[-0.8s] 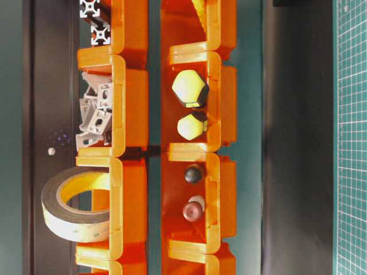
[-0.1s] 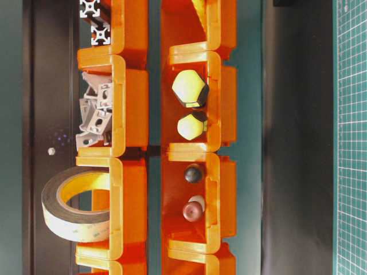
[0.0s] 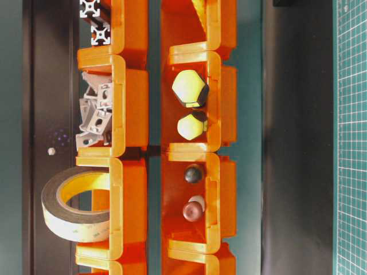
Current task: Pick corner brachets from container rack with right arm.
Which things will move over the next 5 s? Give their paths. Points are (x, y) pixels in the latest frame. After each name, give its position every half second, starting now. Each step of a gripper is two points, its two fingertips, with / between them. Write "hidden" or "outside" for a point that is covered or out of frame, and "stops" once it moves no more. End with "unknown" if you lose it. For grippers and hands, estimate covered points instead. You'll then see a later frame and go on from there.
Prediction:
metal corner bracket: (88, 114) (88, 114) (88, 114) (88, 114) (89, 114) (89, 115) (88, 116) (84, 117) (64, 117) (45, 118) hidden
metal corner bracket: (88, 107) (88, 107) (88, 107) (88, 107) (88, 107) (88, 107) (89, 107) (85, 107) (65, 105) (45, 103) hidden
metal corner bracket: (93, 93) (93, 93) (93, 93) (93, 93) (93, 93) (93, 93) (93, 95) (92, 98) (89, 102) (86, 106) (86, 108)
black robot gripper: outside outside outside (37, 86)/(31, 87) (63, 95)/(58, 95) (89, 104)/(84, 103) (92, 115)/(92, 109) (88, 123)/(91, 113) (78, 121)/(77, 116) (68, 119)/(63, 119) outside

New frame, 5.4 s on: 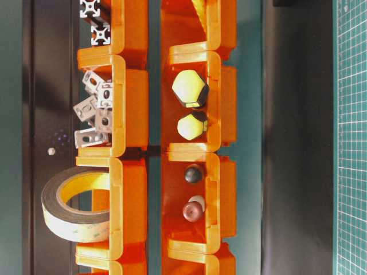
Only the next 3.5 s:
metal corner bracket: hidden hidden (171, 117) (240, 148) (284, 159) (299, 166) hidden hidden
metal corner bracket: hidden hidden (155, 101) (218, 131) (258, 142) (271, 149) hidden hidden
black robot gripper: outside outside (209, 114)/(193, 122) (280, 146)/(256, 151) (325, 158)/(298, 162) (344, 166)/(306, 171) (326, 156)/(276, 164) (290, 143)/(247, 152)

